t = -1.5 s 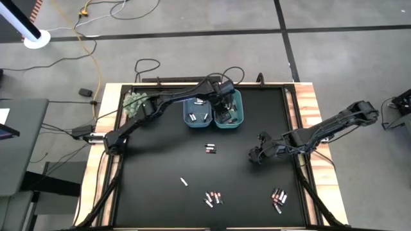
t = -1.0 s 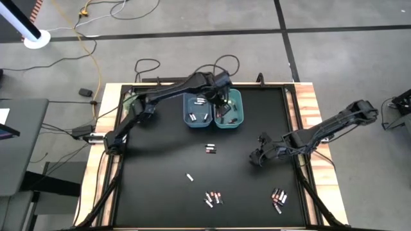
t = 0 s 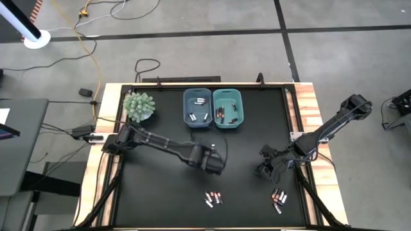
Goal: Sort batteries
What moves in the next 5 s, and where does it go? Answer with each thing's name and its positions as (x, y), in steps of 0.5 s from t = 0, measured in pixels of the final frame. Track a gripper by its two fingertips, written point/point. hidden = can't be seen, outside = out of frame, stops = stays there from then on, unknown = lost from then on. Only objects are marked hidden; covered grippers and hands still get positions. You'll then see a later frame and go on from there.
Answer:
silver battery: (210, 145) (210, 145) (210, 145) (210, 145) (210, 145) (210, 145) (210, 145) (210, 144) (210, 141) (210, 138) (209, 134)
robot's left gripper: (196, 156)/(201, 159) (196, 171)/(202, 174) (205, 186)/(211, 189) (205, 187)/(210, 191) (190, 182)/(194, 186) (162, 169)/(165, 174) (152, 160)/(154, 164) stops
robot's right gripper: (256, 172)/(257, 169) (256, 173)/(258, 170) (255, 172)/(257, 169) (249, 168)/(250, 165) (244, 162)/(245, 159) (233, 152)/(234, 150) (222, 156)/(224, 152) (211, 161)/(215, 157) (212, 162)/(216, 157) (211, 160)/(215, 158) (213, 156)/(219, 154)

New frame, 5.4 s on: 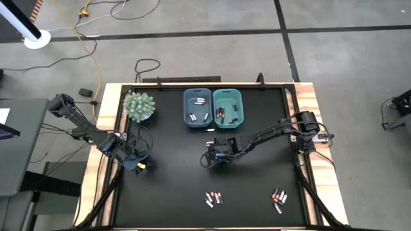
white battery: hidden hidden hidden hidden hidden (195, 101) hidden hidden (202, 111) stops
robot's left gripper: (152, 159)/(153, 164) (152, 159)/(153, 164) (152, 159)/(153, 164) (152, 159)/(153, 164) (155, 150)/(157, 154) (156, 142)/(159, 146) stops
robot's right gripper: (218, 155)/(222, 154) (218, 155)/(220, 154) (221, 155)/(222, 154) (207, 135)/(209, 133) (197, 104)/(198, 102) (198, 107)/(199, 105) (201, 111)/(202, 110) (203, 110)/(204, 108) (203, 110)/(206, 104) (212, 106)/(214, 102) (227, 128)/(229, 124)

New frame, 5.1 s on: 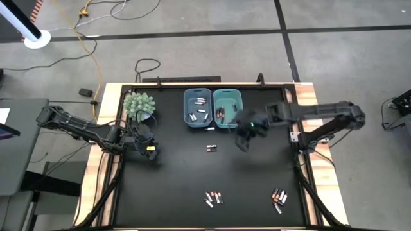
robot's right gripper: (232, 136)/(234, 132) (244, 159)/(247, 152) (231, 157)/(231, 148) (214, 154)/(213, 145) (211, 157)/(210, 148) (213, 157)/(212, 149) (213, 159)/(213, 156) (213, 160)/(212, 157) (214, 148)/(214, 145) (220, 110)/(221, 108) (229, 102)/(230, 100)

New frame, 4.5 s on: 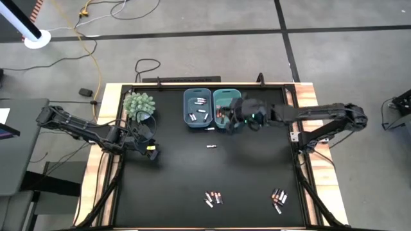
robot's right gripper: (220, 110)/(221, 108) (229, 102)/(230, 100) (228, 114)/(229, 113) (227, 115)/(228, 113) (229, 116)/(232, 110) (230, 105)/(234, 99) (222, 138)/(223, 132) (208, 151)/(209, 146) (210, 151)/(210, 145) (207, 142)/(207, 137) (207, 139)/(208, 134)

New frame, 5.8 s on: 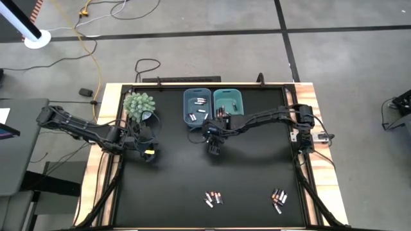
black and copper battery: (229, 114) hidden hidden hidden (230, 125) (230, 125) (230, 125) (230, 125) (230, 125) (230, 125) hidden
robot's right gripper: (208, 145)/(210, 136) (209, 148)/(210, 141) (210, 144)/(210, 143) (205, 140)/(206, 138) (189, 117)/(190, 115) (191, 105)/(191, 103) (197, 113)/(197, 112) (196, 114)/(199, 108) (204, 107)/(208, 102) (220, 118)/(223, 114) (229, 132)/(233, 129)

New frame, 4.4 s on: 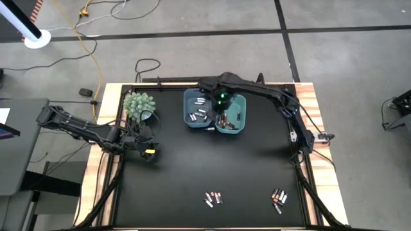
black and copper battery: (230, 125) hidden hidden hidden hidden hidden (230, 108) stops
teal plastic bin: (231, 114) (231, 114) (231, 113) (230, 108) (228, 99) stops
robot's right gripper: (219, 115)/(222, 112) (227, 127)/(231, 124) (226, 142)/(230, 141) (229, 129)/(233, 127) (227, 119)/(232, 118) (227, 129)/(230, 125) (219, 138)/(221, 133) (217, 144)/(218, 139) (217, 144)/(219, 136) (205, 137)/(209, 127) (205, 137)/(209, 128)

